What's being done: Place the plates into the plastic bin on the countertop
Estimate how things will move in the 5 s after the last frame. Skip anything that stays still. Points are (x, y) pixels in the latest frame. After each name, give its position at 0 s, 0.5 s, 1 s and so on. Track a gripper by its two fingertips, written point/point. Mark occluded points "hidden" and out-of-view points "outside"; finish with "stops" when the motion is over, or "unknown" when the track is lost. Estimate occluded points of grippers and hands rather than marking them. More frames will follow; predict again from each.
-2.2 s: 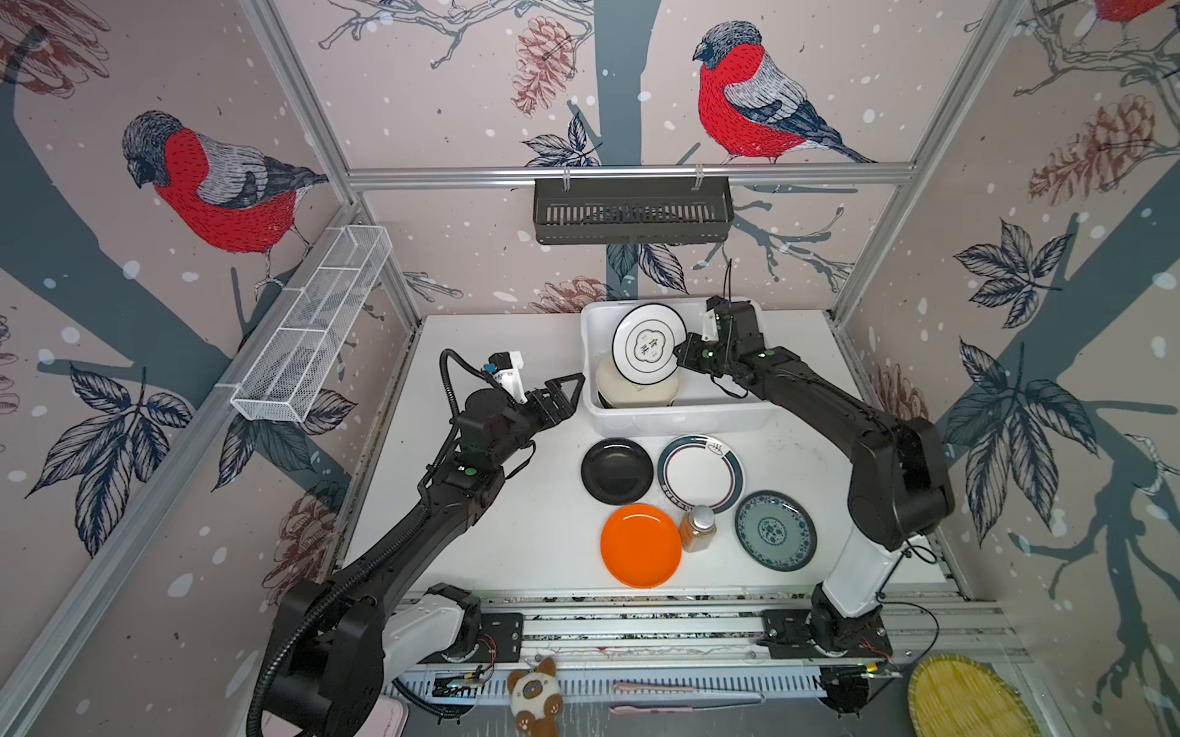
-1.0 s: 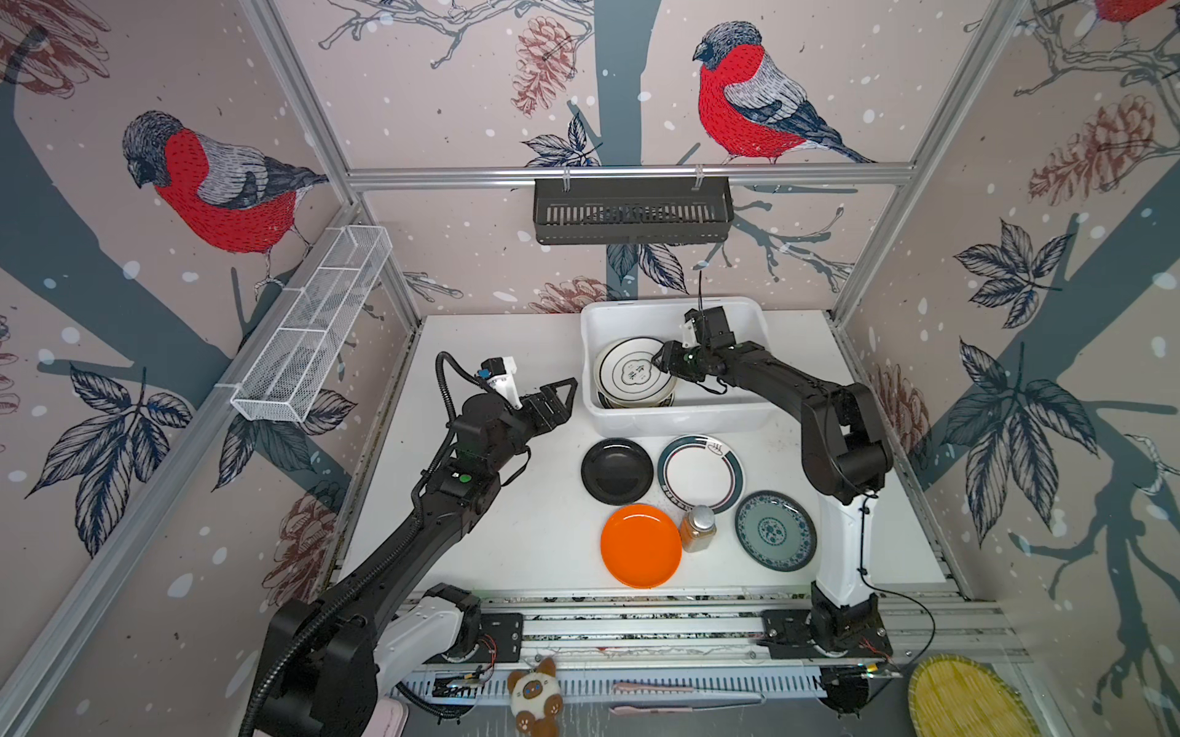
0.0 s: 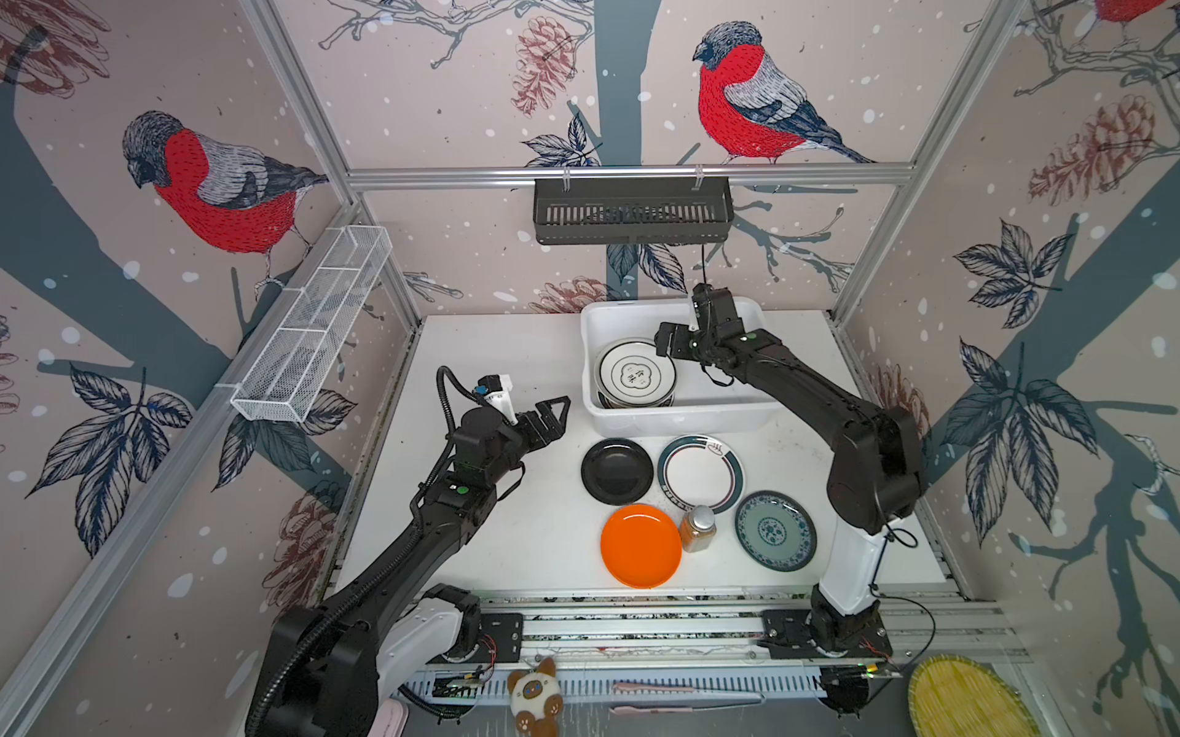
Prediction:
robot's left gripper: (537, 412)/(568, 400) (537, 444)/(564, 431) (551, 474)/(566, 463) (560, 481)/(572, 471) (569, 481)/(580, 473) (579, 475)/(588, 469) (585, 471)/(593, 466) (580, 464)/(588, 461) stops
robot's right gripper: (658, 335)/(695, 341) (690, 344)/(723, 350) (708, 372)/(740, 377) (709, 380)/(741, 387) (712, 380)/(743, 387) (715, 382)/(746, 391) (719, 383)/(750, 393) (725, 383)/(756, 395) (730, 383)/(761, 395) stops

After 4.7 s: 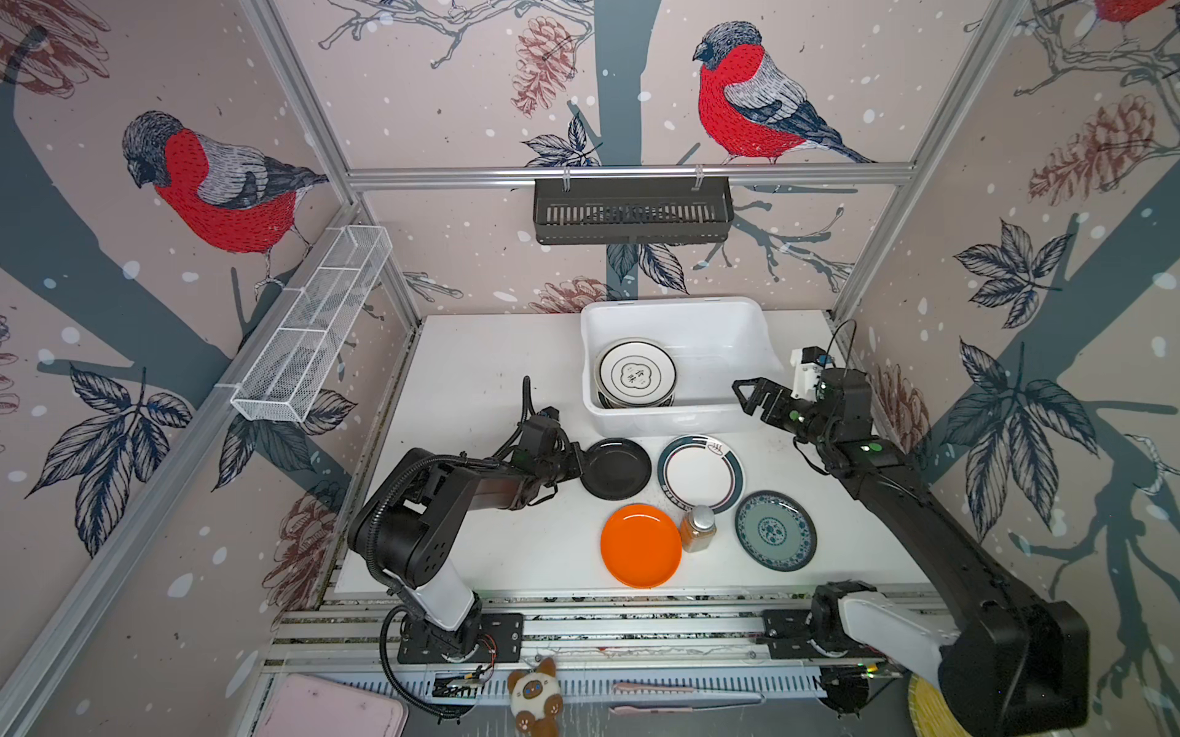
black plate: (616, 468) (614, 465) (607, 468) (594, 466) (571, 446) (546, 428) (540, 407) (566, 390) (590, 385) (601, 385) (612, 385)
robot's left gripper: (583, 460)/(587, 459) (583, 459)/(586, 458) (578, 459)/(580, 458) (562, 454)/(564, 453) (534, 437)/(536, 436) (512, 427)/(514, 425) (490, 406)/(493, 404) (526, 390)/(528, 389) (556, 380)/(558, 380) (568, 383)/(571, 383) (549, 382)/(587, 374)
robot's right gripper: (735, 383)/(766, 396) (736, 385)/(767, 398) (736, 386)/(767, 399) (733, 385)/(761, 398) (717, 386)/(745, 396) (700, 384)/(729, 392) (673, 379)/(701, 383) (642, 384)/(670, 385) (628, 387)/(644, 387) (632, 382)/(633, 382) (635, 381)/(636, 381)

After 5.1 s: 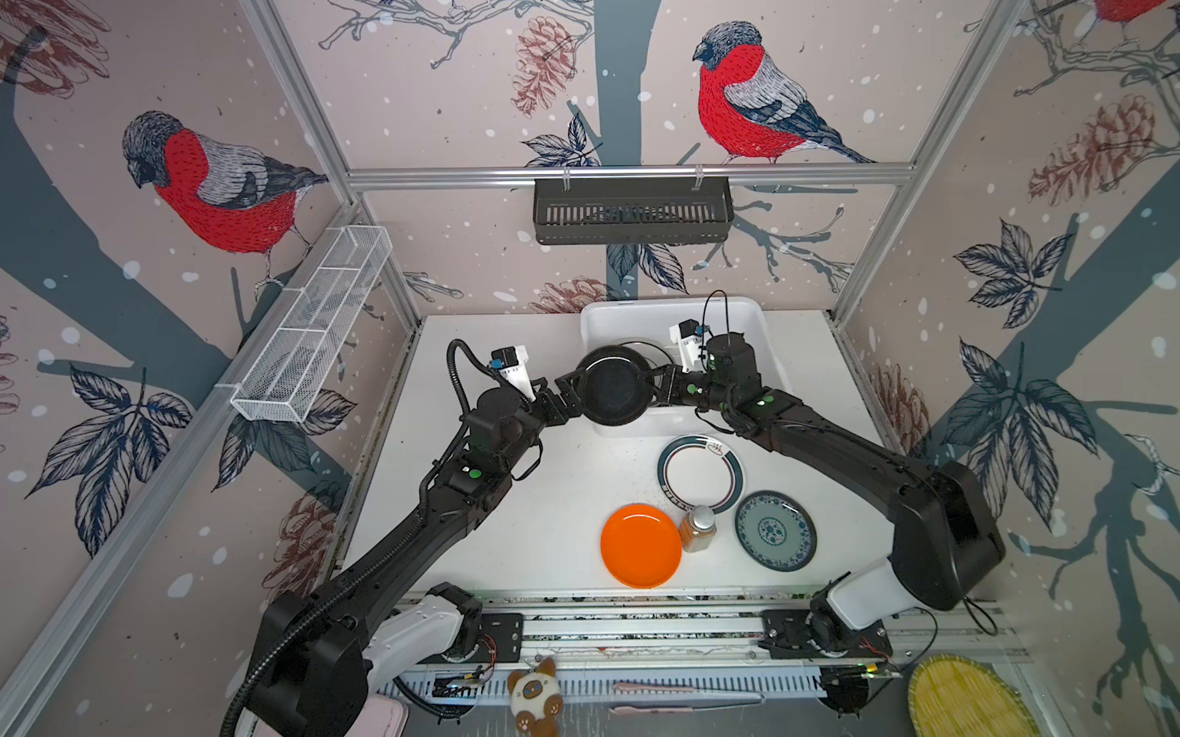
black plate: (614, 385) (632, 362) stops
robot's left gripper: (547, 379)/(584, 371) (532, 390)/(571, 383) (525, 396)/(564, 387) (522, 399)/(562, 391) (524, 450)/(563, 442) (551, 501)/(582, 498) (578, 517)/(600, 517) (596, 526)/(613, 528) (608, 523)/(621, 525) (607, 524)/(616, 525) (606, 523)/(610, 524)
robot's right gripper: (640, 374)/(641, 375) (660, 346)/(661, 347) (656, 355)/(658, 355) (653, 350)/(681, 358) (670, 348)/(707, 354) (693, 368)/(732, 373) (700, 370)/(738, 376) (710, 369)/(747, 376) (715, 369)/(752, 377) (722, 369)/(760, 379) (727, 369)/(765, 380)

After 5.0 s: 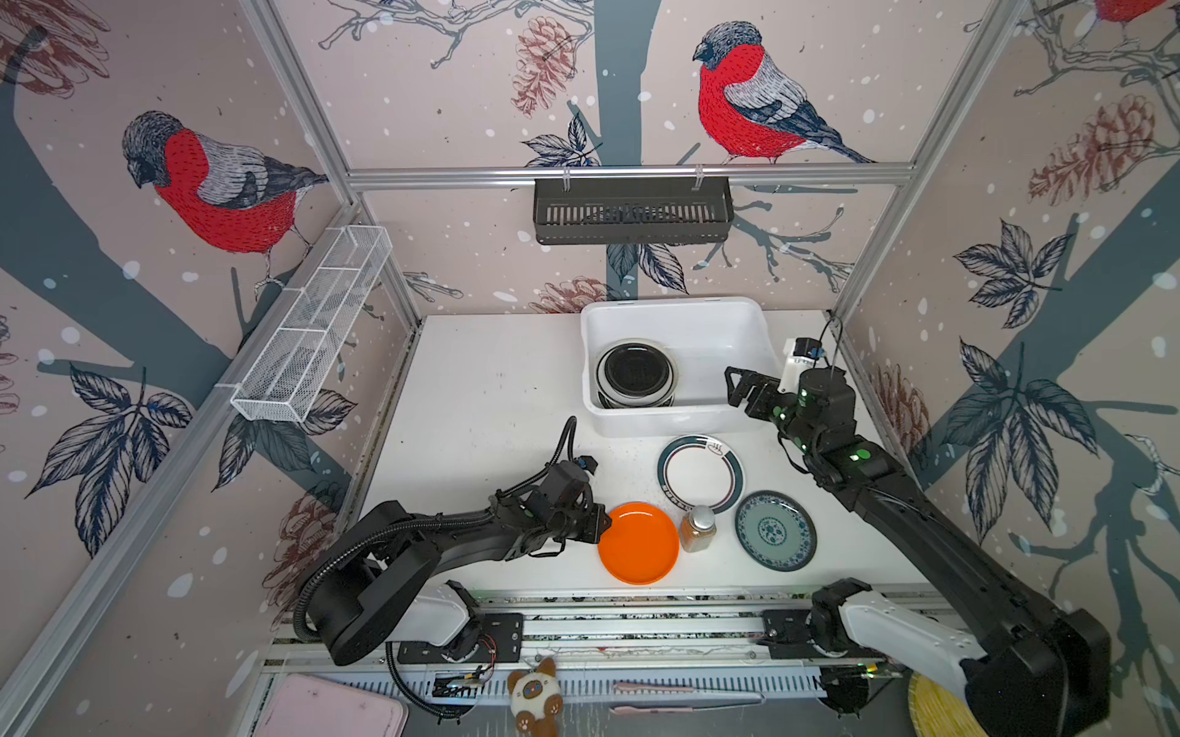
orange plate: (638, 542) (638, 536) (615, 515) (608, 482) (614, 443) (631, 404) (647, 382) (651, 372) (648, 361) stops
robot's left gripper: (606, 523)/(610, 524) (605, 522)/(607, 522) (583, 503)/(586, 504) (568, 473)/(571, 473) (576, 432)/(579, 432) (593, 396)/(596, 395) (612, 374)/(614, 374) (613, 371)/(615, 371) (584, 365)/(628, 365) (559, 370)/(606, 368) (557, 372)/(604, 371)
robot's right gripper: (727, 369)/(765, 380) (728, 371)/(766, 383) (721, 373)/(757, 384) (710, 372)/(744, 381) (697, 373)/(727, 379) (685, 379)/(713, 382) (681, 379)/(695, 381) (679, 375)/(680, 375) (679, 357)/(680, 357) (668, 355)/(669, 355) (658, 358)/(664, 360)

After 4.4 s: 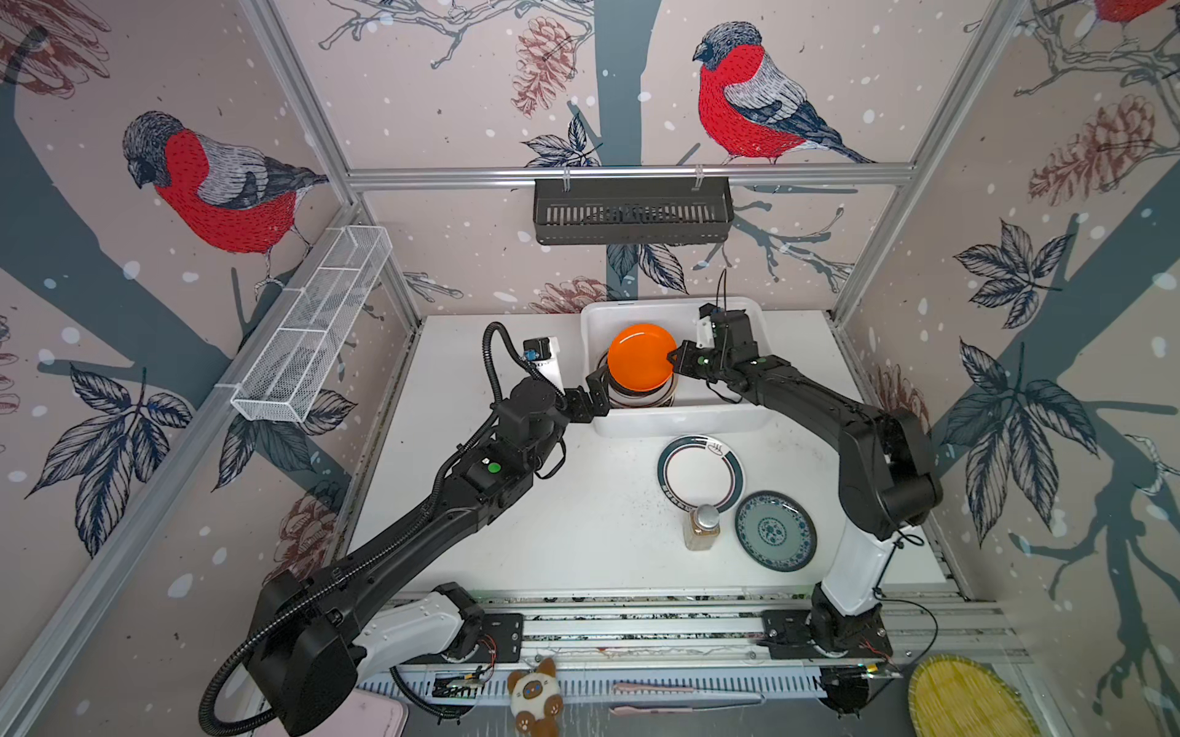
robot's left gripper: (560, 369)/(607, 367) (557, 372)/(604, 371) (554, 371)/(602, 371) (547, 385)/(594, 385) (554, 389)/(600, 391) (563, 392)/(607, 395) (564, 393)/(609, 397) (562, 397)/(606, 400) (555, 401)/(600, 403) stops
robot's right gripper: (670, 353)/(671, 353) (661, 359)/(662, 359) (658, 348)/(692, 354) (736, 399)/(778, 411) (763, 460)/(805, 483) (762, 486)/(800, 518) (745, 493)/(780, 525) (757, 468)/(789, 502) (770, 441)/(801, 476) (754, 478)/(793, 506) (753, 480)/(794, 509)

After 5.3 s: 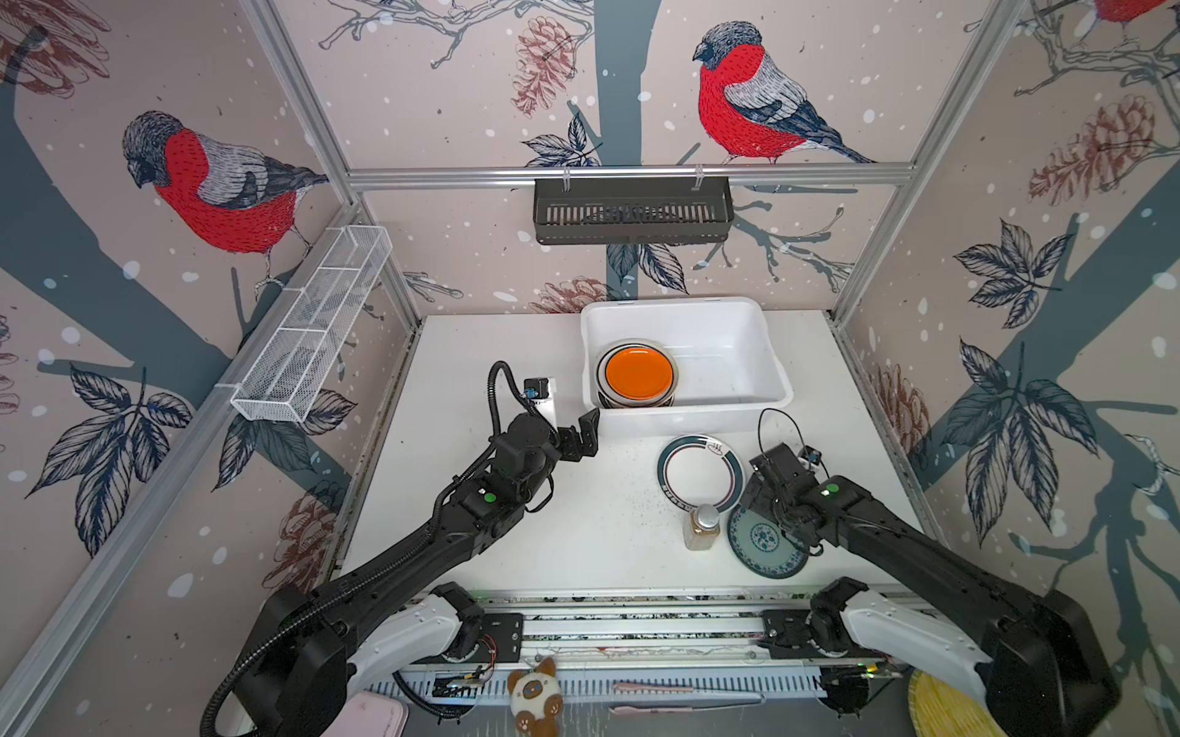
teal patterned plate: (767, 538) (766, 530) (766, 521) (767, 508) (769, 499) (767, 499) (764, 496) (761, 491) (760, 485) (776, 479) (793, 474)
white plate with dark green rim: (701, 474) (695, 475) (689, 475) (686, 475) (684, 475) stops
robot's right gripper: (747, 492)/(789, 520) (742, 515)/(784, 544) (745, 491)/(784, 521) (748, 451)/(785, 480) (780, 471)/(819, 505) (772, 493)/(805, 527) (772, 503)/(788, 523) (777, 510)/(783, 519) (786, 507)/(786, 507) (802, 502)/(802, 503) (829, 480)/(829, 481)

